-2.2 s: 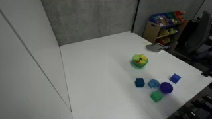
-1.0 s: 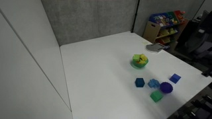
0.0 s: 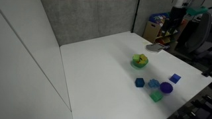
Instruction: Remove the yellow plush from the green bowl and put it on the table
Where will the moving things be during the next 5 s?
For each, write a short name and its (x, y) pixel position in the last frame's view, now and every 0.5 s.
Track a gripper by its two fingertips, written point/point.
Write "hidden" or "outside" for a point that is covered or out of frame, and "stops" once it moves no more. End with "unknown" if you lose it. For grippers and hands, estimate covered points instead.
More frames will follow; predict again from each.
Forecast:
green bowl: (140, 62) (140, 62) (140, 62) (140, 62) (140, 62) (141, 61) (141, 60) (141, 58) (141, 56) (142, 56) (143, 56)
yellow plush toy: (143, 59) (143, 59) (143, 59) (143, 59) (143, 59) (144, 59) (145, 58) (143, 55) (141, 54) stops
lime green block: (136, 58) (136, 58) (136, 58) (136, 58) (136, 58) (137, 57) (139, 55) (138, 54) (135, 54) stops
orange toy: (139, 62) (139, 62) (139, 62) (139, 62) (139, 62) (139, 62) (140, 60) (141, 59) (141, 57) stops
gripper: (171, 34)/(163, 37) (167, 38)/(159, 41) (162, 44)/(154, 46) (156, 51)/(148, 53) (151, 54)/(144, 58) (147, 56)/(143, 59) (147, 56)/(147, 57) (149, 56)/(148, 56) (150, 54)/(147, 56) (153, 51)/(146, 54) (160, 48)/(152, 52)

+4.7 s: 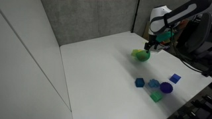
gripper: (155, 49)/(148, 53) (162, 47)/(154, 51) (159, 45)/(151, 48) (154, 46)/(147, 50) (152, 46)/(146, 50) (151, 47)/(146, 51) (149, 48)/(144, 53) (148, 50)/(143, 54) (147, 52)/(143, 57) (146, 53)/(142, 58) (146, 57)/(141, 62)

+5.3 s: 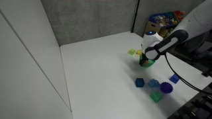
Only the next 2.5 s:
gripper: (147, 61)/(142, 66) (150, 66)/(145, 71) (152, 69)/(147, 74) (157, 64)/(150, 69) (166, 60)/(158, 65) (182, 52)/(171, 57)

